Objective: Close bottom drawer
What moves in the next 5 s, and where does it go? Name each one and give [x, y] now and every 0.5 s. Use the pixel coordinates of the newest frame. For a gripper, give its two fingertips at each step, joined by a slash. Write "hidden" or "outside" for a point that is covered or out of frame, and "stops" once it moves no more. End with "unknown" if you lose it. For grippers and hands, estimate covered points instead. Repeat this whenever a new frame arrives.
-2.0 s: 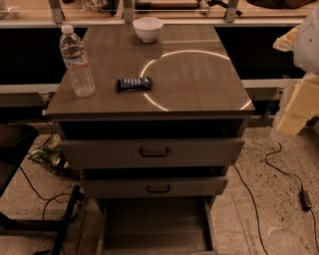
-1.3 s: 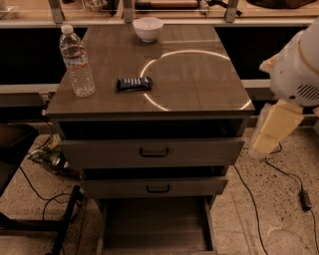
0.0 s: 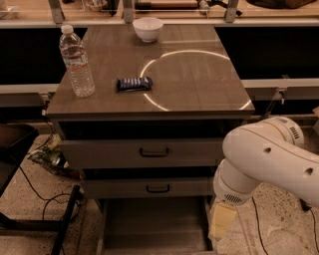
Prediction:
robot gripper with yellow fingers: [214, 239]/[220, 168] [214, 241]/[220, 171] [222, 248]/[228, 182] [235, 253]/[237, 194] [247, 253]/[242, 203] [254, 253]/[245, 208] [253, 253]/[244, 209] outside outside outside outside

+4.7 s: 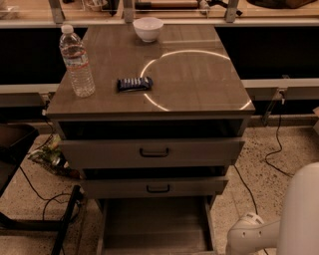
grey drawer with black handle: [157, 229] [157, 229] [157, 229] [157, 229] [157, 229] [157, 229] [157, 227] [156, 225] [156, 222] [156, 217] [156, 214]
robot gripper with yellow fingers: outside outside outside outside outside outside outside outside [191, 253]/[193, 241] [188, 248]/[190, 231] [186, 242]/[189, 224]

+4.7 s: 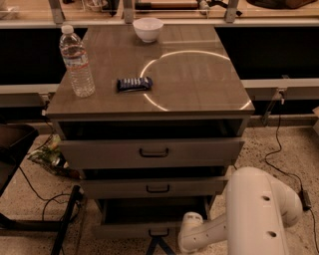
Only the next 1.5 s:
grey drawer with black handle: [156, 216] [156, 213] [156, 211] [156, 208]
robot gripper with yellow fingers: [186, 246]/[189, 227] [186, 240]/[189, 223] [187, 235]/[190, 218] [189, 229]/[191, 214]

